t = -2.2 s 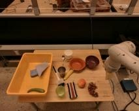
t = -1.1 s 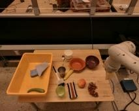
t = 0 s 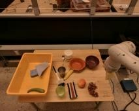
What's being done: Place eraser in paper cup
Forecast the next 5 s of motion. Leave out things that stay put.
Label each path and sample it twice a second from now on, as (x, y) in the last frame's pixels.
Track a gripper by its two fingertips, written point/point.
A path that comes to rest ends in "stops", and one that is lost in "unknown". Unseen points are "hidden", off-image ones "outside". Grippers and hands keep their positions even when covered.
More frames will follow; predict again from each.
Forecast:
robot's right gripper: (107, 79)/(104, 66) (105, 82)/(99, 69) (93, 90)/(82, 78) (90, 92)/(78, 82) (86, 90)/(73, 82) (80, 89)/(67, 84) (79, 88)/(67, 83) (78, 90)/(66, 86) (77, 92)/(65, 87) stops

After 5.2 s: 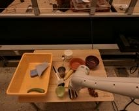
green plastic cup: (60, 92) (62, 91) (63, 91) (63, 91) (63, 91) (63, 91) (63, 91) (63, 91) (63, 92) stops
robot's right gripper: (77, 92)/(65, 87) (78, 91)/(65, 87) (78, 91)/(66, 86) (81, 92)/(69, 85) (79, 92)/(68, 85) (79, 90)/(69, 83) (77, 89)/(67, 83) (76, 87)/(65, 82) (76, 90)/(65, 84) (75, 90)/(67, 86) (71, 88)/(70, 87)

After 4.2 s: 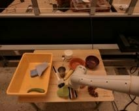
striped eraser: (73, 91) (72, 91) (71, 92) (74, 89) (78, 83) (78, 83) (80, 75) (83, 65) (84, 59) (81, 56) (78, 50)
robot's right gripper: (76, 90)/(65, 85) (73, 89)/(68, 87) (71, 88)/(70, 87) (74, 85)/(73, 84) (79, 78)/(78, 78) (79, 78)/(78, 78) (80, 71)/(79, 70) (85, 59)/(85, 58) (86, 58)/(86, 57) (83, 53)/(83, 53) (81, 49)/(81, 48)

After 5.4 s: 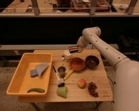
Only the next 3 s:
striped eraser: (74, 49) (72, 48) (71, 49) (69, 49) (68, 50) stops
robot's right gripper: (78, 48)/(78, 47) (75, 47)/(75, 46) (74, 47)/(74, 46) (73, 47)/(72, 47) (71, 48)/(71, 47) (71, 50)/(70, 46) (72, 53)/(69, 42)

